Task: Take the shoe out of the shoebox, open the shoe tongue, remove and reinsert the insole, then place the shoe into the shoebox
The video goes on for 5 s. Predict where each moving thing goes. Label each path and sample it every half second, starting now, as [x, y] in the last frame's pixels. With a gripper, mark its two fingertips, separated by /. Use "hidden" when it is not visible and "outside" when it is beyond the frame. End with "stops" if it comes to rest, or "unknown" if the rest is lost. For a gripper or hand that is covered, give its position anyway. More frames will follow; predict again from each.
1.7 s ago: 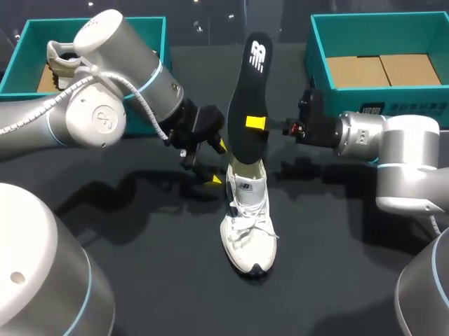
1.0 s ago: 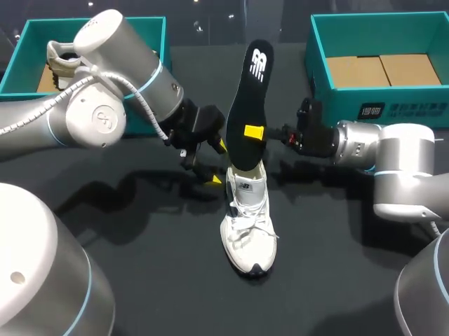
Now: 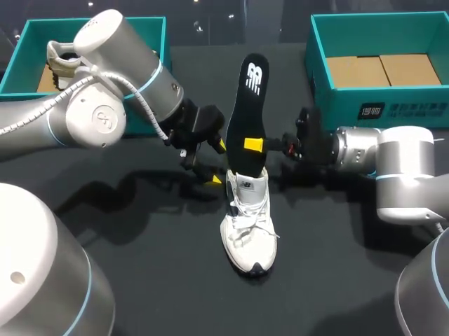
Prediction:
black insole: [249, 120] [250, 133] [253, 146] [246, 150] [243, 148] [242, 148] [242, 148] [246, 155] [244, 162] [243, 164] [244, 169]
robot's right gripper: [244, 144]/[244, 143] [246, 158]/[246, 158] [249, 171]/[249, 170] [243, 174]/[242, 174] [238, 172]/[236, 170] [239, 167]/[238, 163] [237, 160]/[236, 157] [241, 164]/[241, 164] [241, 175]/[241, 174] [237, 161]/[236, 158] [236, 155]/[236, 154]

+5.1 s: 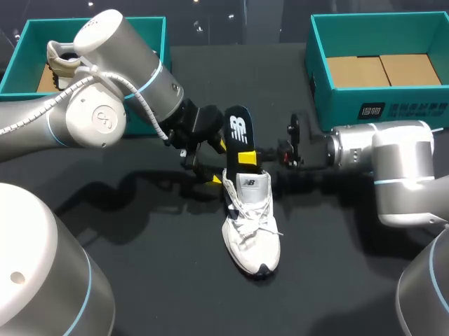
black insole: [245, 170] [245, 176] [245, 181] [246, 187] [247, 195] [248, 199] [249, 203] [249, 206] [250, 208] stops
robot's left gripper: [222, 156]/[218, 184] [222, 156]/[218, 184] [222, 156]/[218, 183] [222, 156]/[218, 183] [222, 156]/[218, 184] [222, 156]/[218, 183] [222, 156]/[218, 184] [222, 156]/[218, 184] [222, 156]/[218, 184] [223, 155]/[217, 183] [212, 151]/[203, 180]
robot's right gripper: [238, 160]/[238, 159] [241, 173]/[241, 171] [238, 156]/[237, 151] [239, 160]/[239, 159] [240, 170]/[241, 168] [238, 154]/[238, 154] [240, 173]/[240, 173] [237, 160]/[237, 159] [239, 171]/[239, 171] [243, 164]/[246, 162] [260, 158]/[264, 156]

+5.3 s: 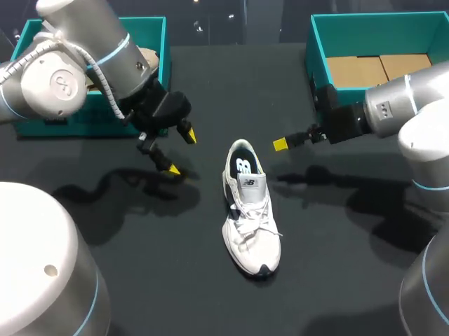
robot's left gripper: [192, 146]/[178, 174] [155, 133]/[135, 159] [148, 131]/[123, 155] [127, 111]/[95, 131] stops
robot's right gripper: [274, 149]/[278, 147] [292, 135]/[293, 135] [286, 136]/[286, 136] [264, 143]/[264, 143] [251, 152]/[251, 152] [247, 158]/[248, 158] [247, 167]/[247, 167] [247, 176]/[247, 176] stops

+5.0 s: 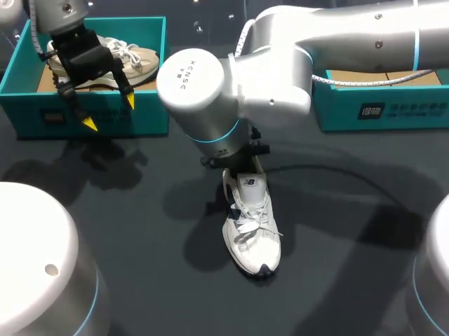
robot's right gripper: [245, 174]/[245, 174] [248, 182]/[248, 182] [240, 183]/[240, 183] [240, 177]/[240, 177] [237, 177]/[240, 177] [238, 180]/[252, 178] [228, 186]/[264, 181] [229, 186]/[267, 182] [230, 189]/[269, 185] [232, 203]/[270, 201] [244, 214]/[275, 214]

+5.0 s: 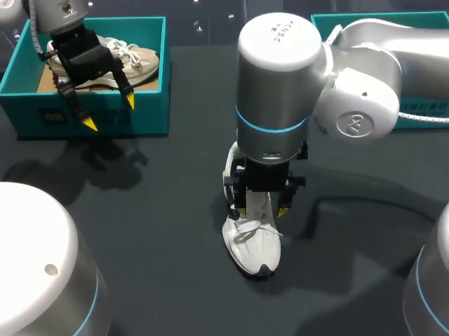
robot's right gripper: [244, 214]/[275, 214] [250, 205]/[260, 205] [246, 189]/[256, 188] [242, 185]/[252, 183] [238, 183]/[250, 181] [235, 161]/[252, 147] [241, 167]/[253, 137] [241, 159]/[243, 126] [243, 159]/[242, 128] [246, 166]/[244, 136] [243, 171]/[242, 144]

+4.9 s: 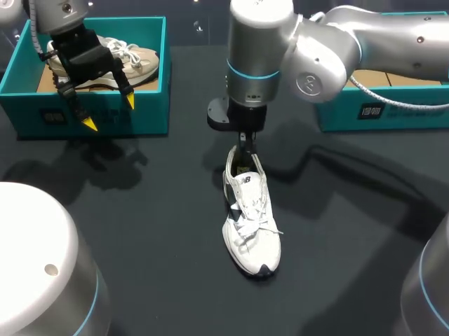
white sneaker: [250, 212] [255, 211] [262, 202] [275, 181] [297, 155] [324, 122] [351, 88] [387, 59] [426, 32] [422, 35] [418, 38]
robot's right gripper: [244, 170]/[243, 143] [243, 170]/[242, 152] [245, 161]/[246, 157] [266, 123]/[266, 118] [277, 113]/[277, 108] [329, 48]/[329, 42] [341, 32]/[341, 26] [373, 6]/[373, 0] outside outside outside

